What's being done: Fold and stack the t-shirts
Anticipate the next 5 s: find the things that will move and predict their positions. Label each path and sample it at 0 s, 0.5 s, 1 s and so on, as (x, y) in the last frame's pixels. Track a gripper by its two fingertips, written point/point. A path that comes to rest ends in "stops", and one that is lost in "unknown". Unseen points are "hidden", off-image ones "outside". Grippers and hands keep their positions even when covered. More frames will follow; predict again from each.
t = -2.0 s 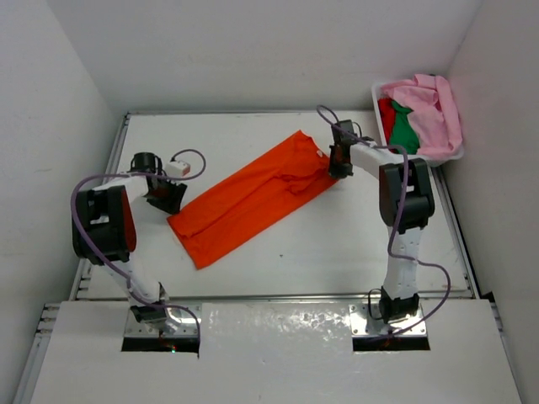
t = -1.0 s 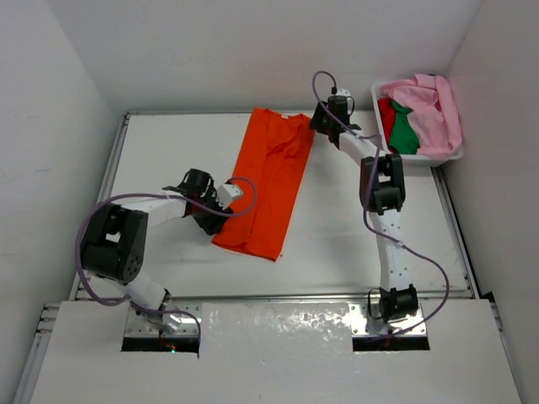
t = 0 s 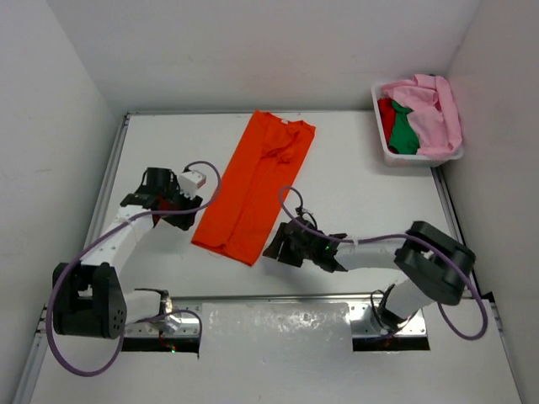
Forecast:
orange t-shirt: (254, 187) (255, 187) (258, 190) (274, 202) (280, 206) (280, 206) (279, 198) (277, 177) (276, 174) stops
robot's left gripper: (180, 215)/(191, 221) (177, 210)/(188, 217) (179, 211)/(190, 218) (217, 224)/(214, 240) (251, 271)/(236, 283) (258, 275)/(254, 279) (260, 260)/(260, 260) (256, 190)/(256, 190) (254, 171)/(254, 171) (254, 171)/(254, 171) (251, 162)/(254, 169)
robot's right gripper: (266, 252)/(278, 257) (251, 254)/(253, 256) (268, 256)/(268, 256) (306, 269)/(306, 269) (318, 275)/(325, 276) (313, 273)/(319, 275) (308, 265)/(308, 265) (304, 201)/(304, 201) (306, 183)/(306, 183) (307, 182)/(307, 182) (312, 178)/(317, 181)

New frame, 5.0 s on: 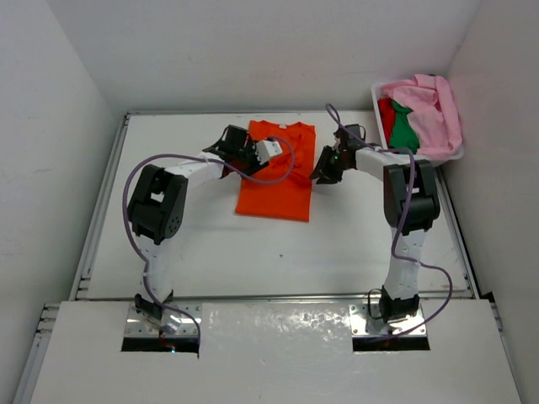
orange t-shirt: (277, 172) (277, 172) (277, 172) (277, 171) (277, 180) (277, 206) (275, 224) (272, 225) (273, 221) (274, 208) (275, 205)
robot's left gripper: (251, 162)/(254, 169) (239, 134)/(243, 143) (241, 211)/(235, 227) (244, 205)/(241, 214) (241, 209)/(241, 209) (238, 234)/(238, 234) (236, 253)/(236, 253) (235, 215)/(235, 215) (242, 195)/(242, 195) (246, 179)/(246, 180) (233, 155)/(237, 159)
robot's right gripper: (312, 178)/(317, 180) (324, 161)/(324, 161) (304, 209)/(315, 213) (299, 216)/(306, 220) (303, 219)/(303, 219) (310, 248)/(310, 248) (316, 264)/(316, 264) (314, 220)/(314, 220) (315, 205)/(315, 205) (315, 186)/(315, 186) (318, 156)/(322, 158)

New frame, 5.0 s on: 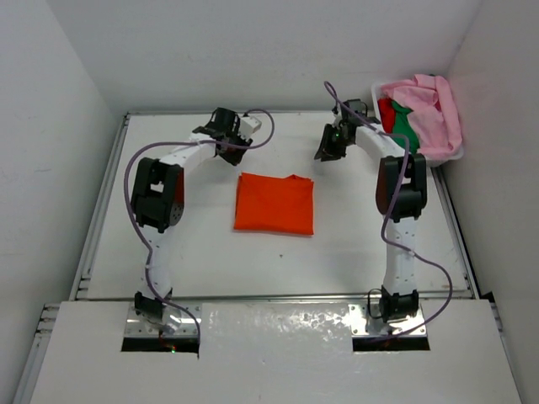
orange t-shirt: (275, 205) (274, 205) (272, 205) (258, 199) (222, 185) (179, 155) (160, 142) (150, 134) stops
robot's left gripper: (233, 157)/(238, 160) (230, 151)/(244, 157) (229, 194)/(246, 197) (238, 202)/(238, 202) (205, 190)/(205, 190) (152, 154)/(152, 154) (130, 138)/(130, 138) (121, 132)/(121, 132) (115, 125)/(124, 124) (114, 120)/(127, 119) (159, 108)/(173, 110)
robot's right gripper: (317, 157)/(321, 159) (320, 181)/(334, 182) (316, 203)/(330, 204) (320, 198)/(334, 199) (325, 196)/(339, 196) (329, 186)/(345, 185) (333, 185)/(348, 184) (331, 183)/(347, 182) (330, 177)/(346, 176) (329, 157)/(346, 156) (369, 122)/(383, 124)

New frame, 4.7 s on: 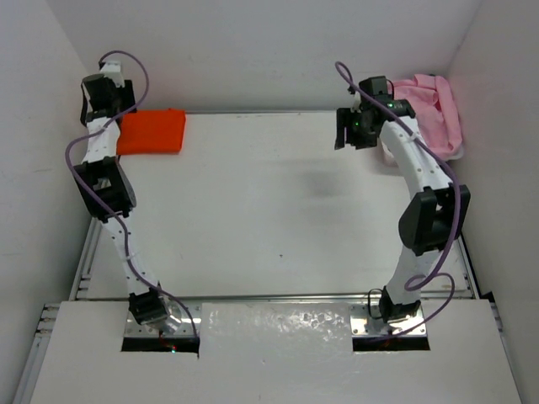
pink t-shirt: (430, 114) (430, 114) (430, 114) (430, 113) (430, 112) (430, 96) (353, 64) (289, 172) (279, 212) stops
robot's left gripper: (119, 101)/(133, 101) (179, 119)/(192, 122) (193, 134)/(205, 139) (187, 133)/(200, 139) (187, 131)/(200, 137) (191, 132)/(203, 138) (184, 127)/(198, 133) (164, 138)/(179, 144) (224, 167)/(236, 179) (268, 225)/(273, 246) (281, 231)/(289, 250)
robot's right gripper: (339, 146)/(356, 146) (404, 109)/(411, 112) (430, 126)/(446, 132) (439, 137)/(439, 137) (450, 106)/(450, 106) (476, 53)/(476, 53) (366, 16)/(366, 16) (282, 140)/(293, 138) (320, 180)/(322, 180) (317, 239)/(336, 238) (312, 230)/(315, 230)

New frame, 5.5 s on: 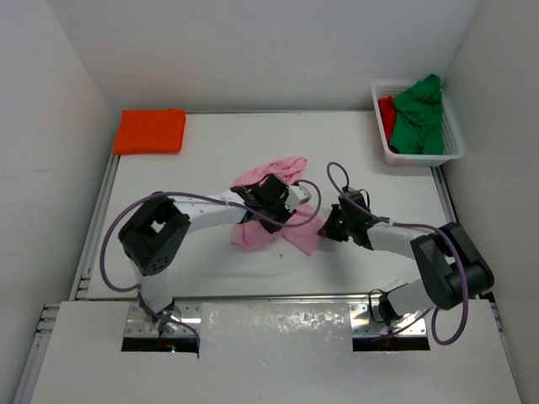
pink t-shirt: (276, 207) (284, 205) (285, 205) (275, 210) (269, 194) (257, 133) (285, 105) (279, 152) (272, 199) (268, 182) (267, 178)
robot's left gripper: (277, 225)/(279, 228) (273, 220)/(273, 220) (214, 185)/(214, 185) (212, 221)/(212, 221) (209, 217)/(209, 217) (185, 91)/(185, 91) (148, 59)/(148, 59) (144, 89)/(144, 89) (186, 129)/(186, 129) (186, 138)/(193, 138) (165, 106)/(188, 107)
robot's right gripper: (320, 232)/(320, 232) (332, 233)/(332, 233) (356, 225)/(359, 225) (331, 239)/(359, 236) (333, 236)/(333, 236) (333, 93)/(333, 93) (400, 80)/(400, 80) (413, 111)/(413, 111) (333, 114)/(333, 114) (311, 125)/(324, 127) (340, 108)/(359, 111)

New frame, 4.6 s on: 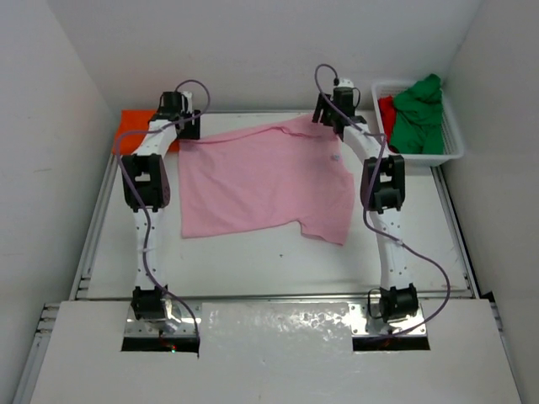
pink t-shirt: (267, 178) (267, 178) (267, 178) (267, 178) (267, 186) (268, 194) (269, 201) (269, 191) (268, 186) stops
robot's left gripper: (180, 135)/(196, 136) (163, 107)/(185, 112) (186, 212)/(193, 232) (187, 212)/(194, 232) (187, 225)/(191, 244) (185, 240)/(185, 240) (180, 245)/(180, 245) (183, 209)/(183, 209) (188, 200)/(188, 200) (184, 198)/(184, 198) (171, 189)/(187, 198)
robot's right gripper: (318, 114)/(334, 117) (349, 126)/(358, 128) (337, 222)/(354, 225) (331, 232)/(341, 234) (335, 231)/(335, 231) (340, 239)/(340, 239) (343, 255)/(343, 255) (342, 207)/(342, 207) (339, 192)/(339, 192) (338, 188)/(338, 188) (339, 168)/(351, 167)

